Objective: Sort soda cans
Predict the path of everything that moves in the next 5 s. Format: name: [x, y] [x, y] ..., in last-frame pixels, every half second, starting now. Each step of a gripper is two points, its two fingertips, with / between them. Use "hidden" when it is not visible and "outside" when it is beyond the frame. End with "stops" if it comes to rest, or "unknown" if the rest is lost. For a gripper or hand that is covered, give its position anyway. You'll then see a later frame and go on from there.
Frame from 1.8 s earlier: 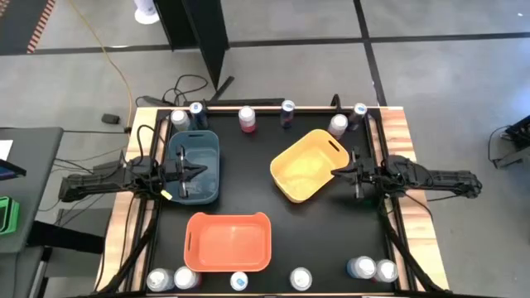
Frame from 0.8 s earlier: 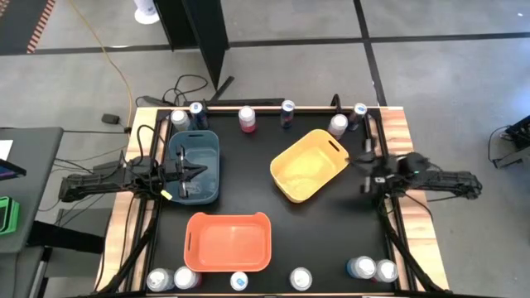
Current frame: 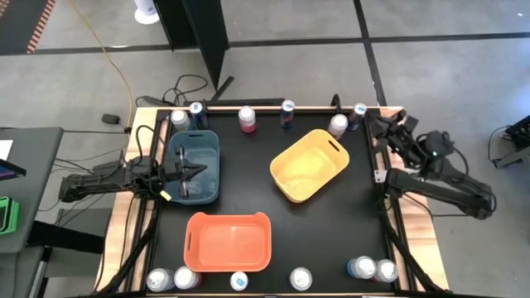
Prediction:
left gripper: [207, 166]/[207, 168] [202, 160]/[202, 161] [197, 156]/[197, 158] stops
right gripper: [369, 113]/[367, 118] [346, 90]/[345, 108] [345, 102]/[336, 112] [345, 110]/[332, 117] [344, 114]/[329, 121] [344, 117]/[329, 124] [344, 120]/[329, 126] [343, 122]/[330, 129] [341, 123]/[330, 130] stops

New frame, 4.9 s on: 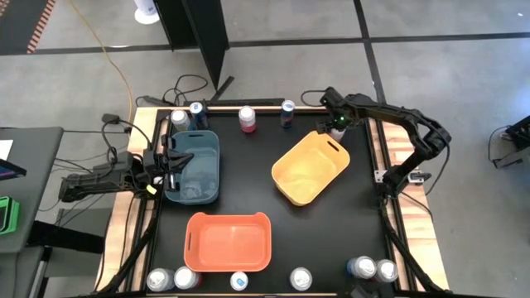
white and red soda can: [337, 129] [330, 122] [324, 115] [320, 124] [318, 141] [316, 150] stops
right gripper: [340, 125]/[331, 133] [333, 117]/[324, 126] [326, 110]/[317, 119] [322, 119]/[315, 130] [318, 135]/[315, 147] [315, 145]/[314, 157] [314, 143]/[313, 158] [316, 138]/[314, 154] [320, 131]/[318, 146] [324, 125]/[322, 139] [338, 116]/[331, 127]

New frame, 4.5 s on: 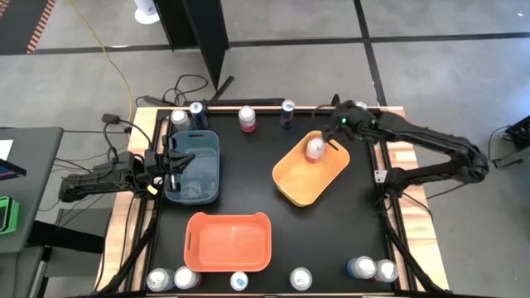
right gripper: [325, 124]/[322, 138] [339, 115]/[332, 127] [351, 108]/[340, 118] [352, 109]/[341, 118] [353, 110]/[341, 118] [354, 109]/[343, 118] [355, 110]/[344, 119] stops

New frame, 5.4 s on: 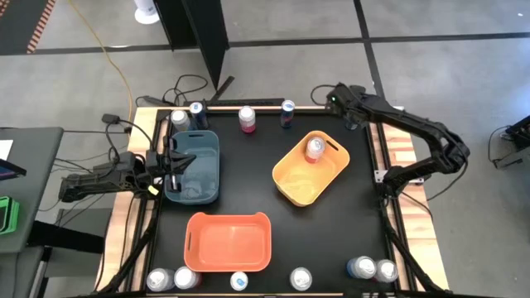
right gripper: [351, 111]/[339, 120] [355, 89]/[340, 91] [359, 66]/[342, 62] [365, 71]/[346, 72] [369, 93]/[350, 95] [368, 101]/[350, 105] [368, 103]/[349, 107] [367, 105]/[349, 110] [366, 107]/[348, 111] [365, 106]/[347, 110] [368, 97]/[349, 101]

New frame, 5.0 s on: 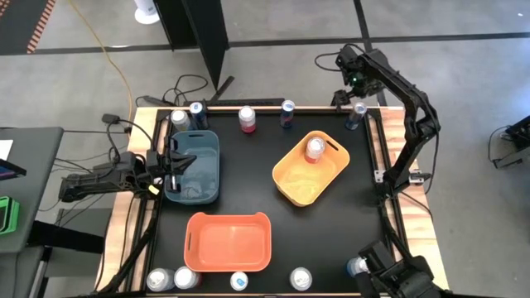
right gripper: [368, 97]/[349, 101] [367, 101]/[349, 105] [367, 107]/[348, 110] [366, 109]/[347, 111] [366, 110]/[347, 112] [365, 112]/[347, 113] [365, 112]/[348, 113] [365, 112]/[350, 112] [364, 113]/[351, 112] [364, 112]/[350, 111] [358, 110]/[345, 109]

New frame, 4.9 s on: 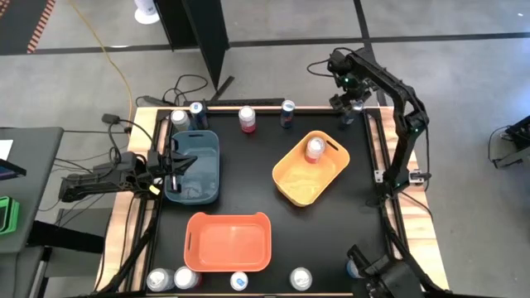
slim blue soda can: [352, 113] [344, 112] [324, 130] [304, 151] [283, 179] hidden hidden hidden hidden hidden [242, 220]
left gripper: [198, 156]/[198, 158] [198, 154]/[198, 156] [204, 153]/[205, 162] [214, 154]/[215, 168] [222, 157]/[222, 173] [225, 165]/[224, 182] [226, 177]/[223, 194] [228, 189]/[222, 205] [238, 196]/[232, 213] [248, 204]/[241, 221] [257, 209]/[249, 227]
right gripper: [360, 110]/[347, 108] [351, 108]/[340, 113] [325, 124]/[325, 134] [305, 145]/[309, 156] [284, 172]/[289, 183] [266, 191]/[272, 202] [254, 202]/[259, 214] [243, 214]/[247, 225] stops

